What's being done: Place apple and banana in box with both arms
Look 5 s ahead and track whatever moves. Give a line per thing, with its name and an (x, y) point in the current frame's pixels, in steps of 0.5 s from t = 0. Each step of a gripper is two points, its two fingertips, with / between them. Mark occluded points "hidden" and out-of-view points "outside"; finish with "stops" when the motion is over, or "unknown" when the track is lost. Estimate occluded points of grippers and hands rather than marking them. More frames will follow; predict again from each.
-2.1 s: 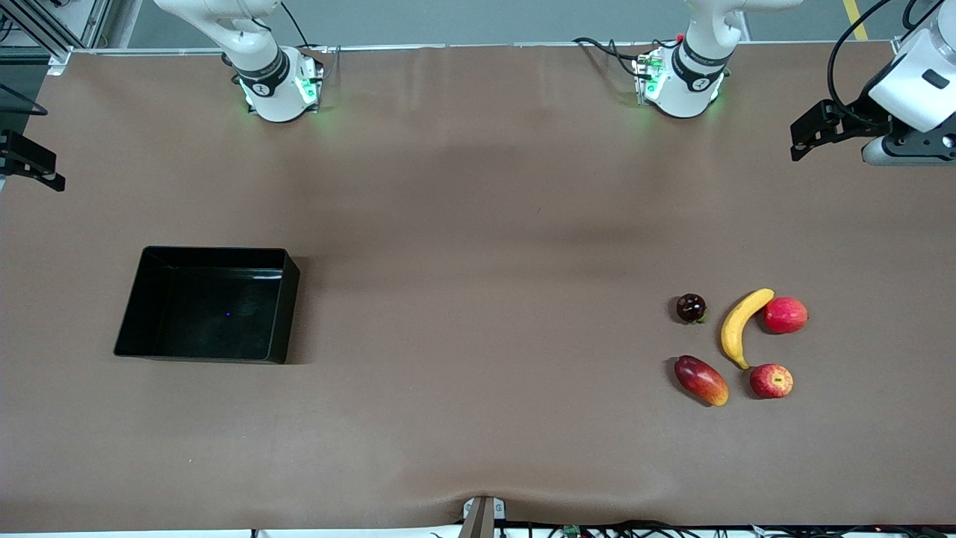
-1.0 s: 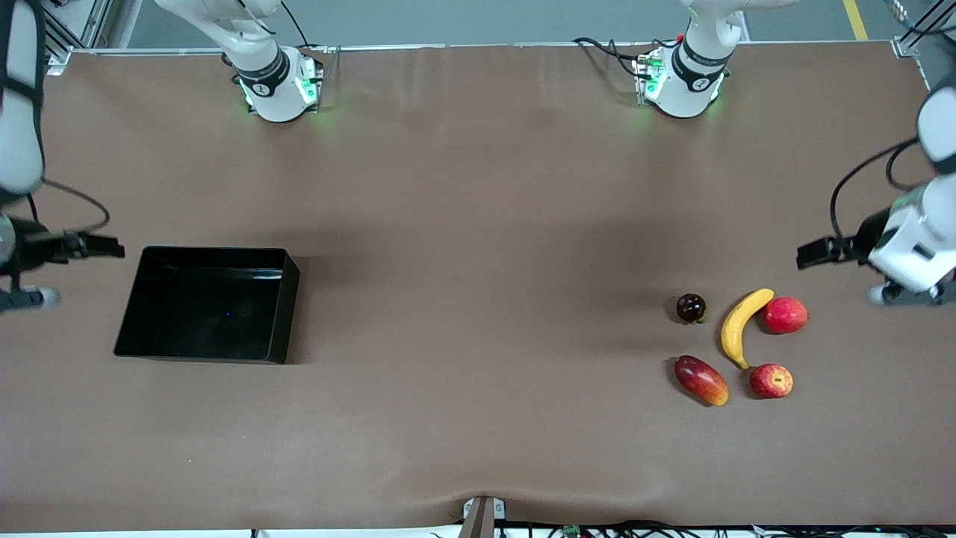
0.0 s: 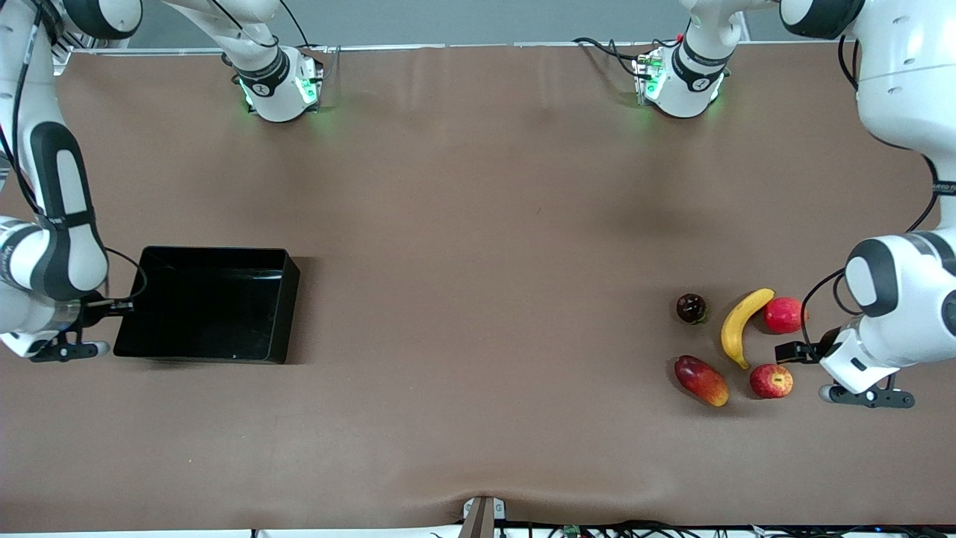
black box: (208, 305) (217, 288) (258, 280) (392, 272) (479, 266) (506, 267) (512, 270) stops
red-yellow apple: (771, 381) (771, 381) (771, 381) (787, 381) (796, 349) (742, 306) (663, 269) (586, 251) (554, 253) hidden hidden
robot's left gripper: (781, 360)/(827, 363) (764, 377)/(808, 378) (755, 380)/(796, 380) (769, 380)/(803, 384) (782, 346)/(822, 352) (715, 296)/(754, 294) (644, 267)/(679, 259) (566, 254)/(598, 242) (535, 261)/(563, 250) stops
robot's right gripper: (120, 310)/(148, 307) (149, 300)/(151, 300) (186, 280)/(188, 280) (312, 265)/(315, 265) (407, 262)/(409, 262) (440, 267)/(443, 267) (426, 267)/(450, 269) (323, 263)/(366, 272) (154, 264)/(204, 273) (18, 254)/(72, 258) (5, 230)/(66, 219)

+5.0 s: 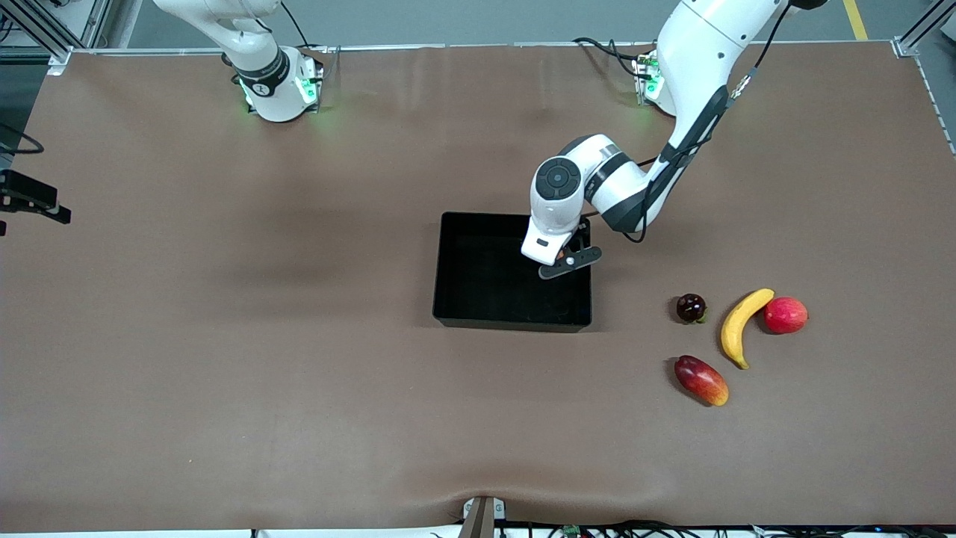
yellow banana: (741, 326) (741, 326) (741, 326) (741, 326) (741, 326) (741, 326) (741, 326) (741, 326) (741, 326) (744, 321) (726, 310)
robot's left gripper: (539, 257)/(567, 247) (537, 265)/(574, 249) (568, 278)/(610, 259) (677, 308)/(726, 301) (735, 306)/(782, 316) (756, 311)/(797, 329) (731, 310)/(770, 331) (720, 311)/(750, 329) (728, 317)/(741, 325) (733, 312)/(747, 320) (710, 301)/(725, 309)
robot's right gripper: (4, 230)/(65, 218) outside/(58, 212) (17, 206)/(80, 199) (11, 202)/(76, 192) (11, 202)/(75, 192) (11, 203)/(75, 193) (14, 195)/(76, 195) stops

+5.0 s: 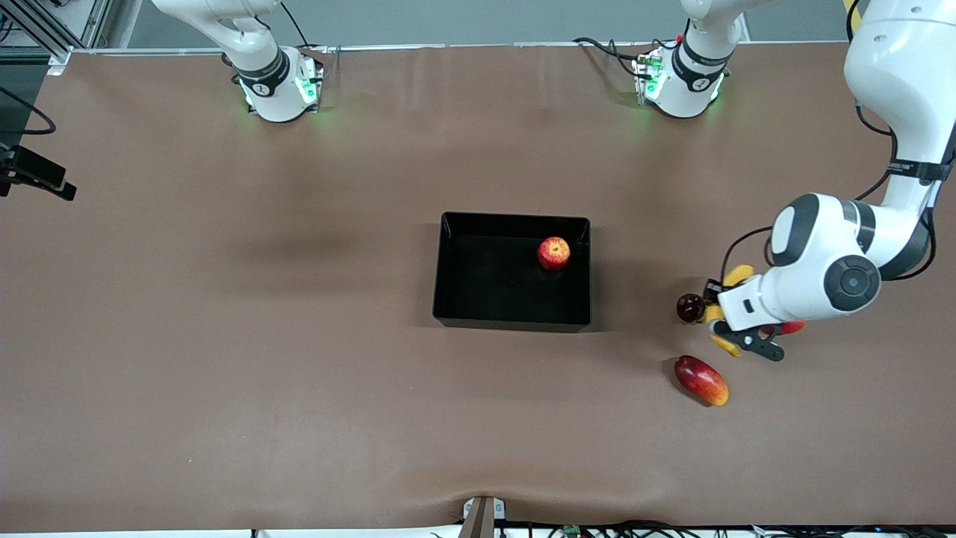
yellow banana: (726, 309) (644, 295) (569, 286) (527, 275) (501, 271) (491, 275) stops
robot's left gripper: (710, 301)/(725, 309) (626, 295)/(643, 299) (548, 283)/(565, 286) (508, 274)/(525, 275) (480, 273)/(495, 274) (476, 276)/(491, 278) (469, 278)/(493, 281) (516, 288)/(564, 288) (704, 298)/(763, 289) (821, 253)/(883, 241) (802, 208)/(864, 197)

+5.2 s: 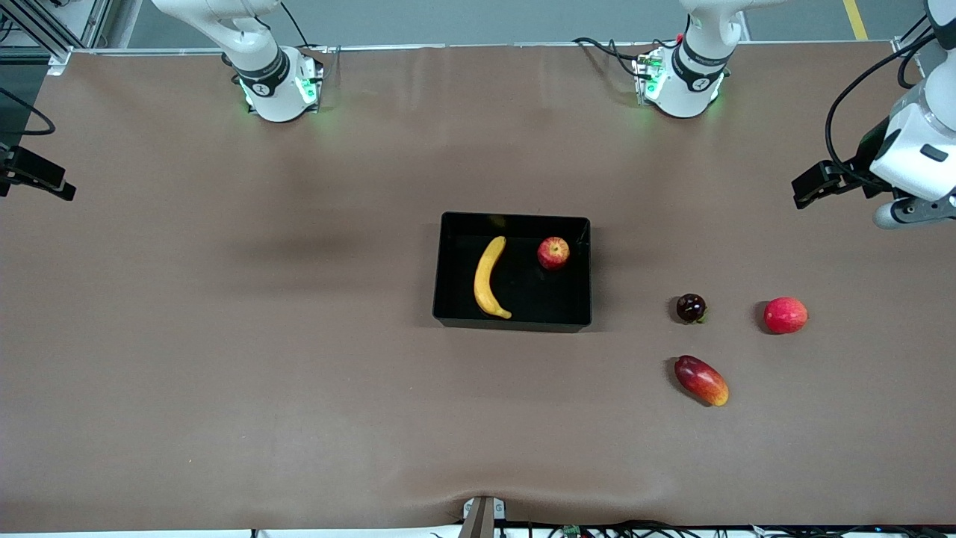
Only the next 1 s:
robot's left gripper: (799, 204)/(861, 193) (802, 178)/(862, 169) (803, 158)/(864, 150)
robot's right gripper: (8, 190)/(70, 194) (29, 194)/(92, 194) (29, 194)/(92, 194)

